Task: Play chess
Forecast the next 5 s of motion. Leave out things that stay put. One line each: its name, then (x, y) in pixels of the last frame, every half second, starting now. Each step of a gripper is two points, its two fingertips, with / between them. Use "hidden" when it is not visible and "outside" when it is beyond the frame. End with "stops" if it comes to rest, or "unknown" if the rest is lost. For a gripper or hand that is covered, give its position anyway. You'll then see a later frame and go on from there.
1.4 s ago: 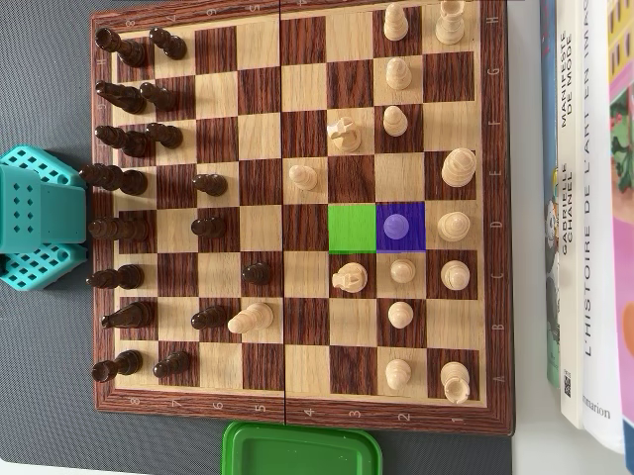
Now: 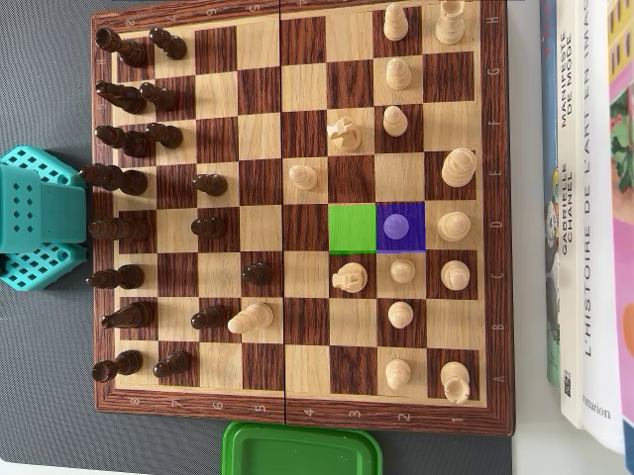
gripper: outside outside outside outside (59, 129)/(56, 166) (139, 168)/(138, 194) (224, 182)/(225, 204) (336, 185)/(338, 207) (364, 189)/(365, 210) (382, 200)/(383, 220) (398, 211)/(398, 227)

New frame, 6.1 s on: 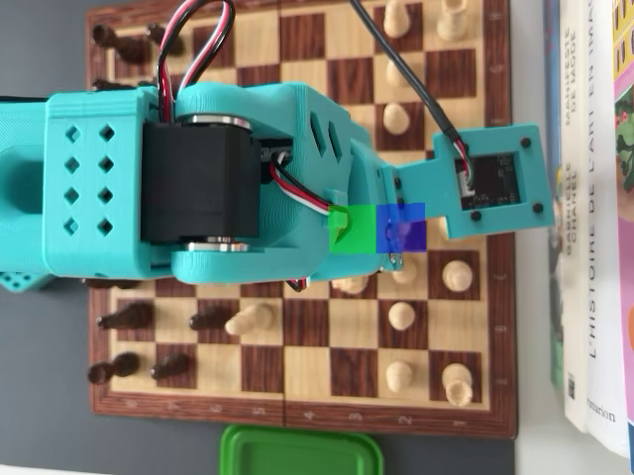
gripper: (415, 211)/(415, 224) (422, 211)/(422, 223) (419, 211)/(419, 224) (419, 211)/(419, 217) (419, 211)/(419, 217) (387, 209)/(387, 214) (375, 209)/(375, 214) (376, 210)/(376, 215) (371, 213)/(371, 218) (371, 213)/(371, 227) (371, 213)/(371, 227)

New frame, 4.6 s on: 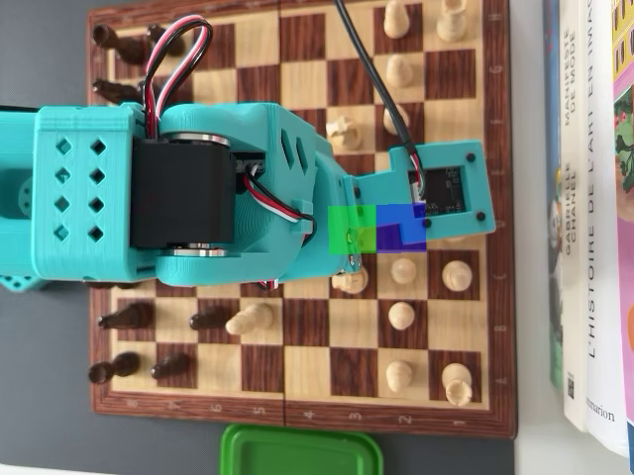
gripper: (371, 213)/(371, 227) (373, 213)/(373, 227) (371, 211)/(372, 226) (361, 206)/(361, 223) (381, 203)/(381, 222) (412, 194)/(412, 217) (292, 168)/(289, 199) (34, 140)/(31, 177) outside outside outside

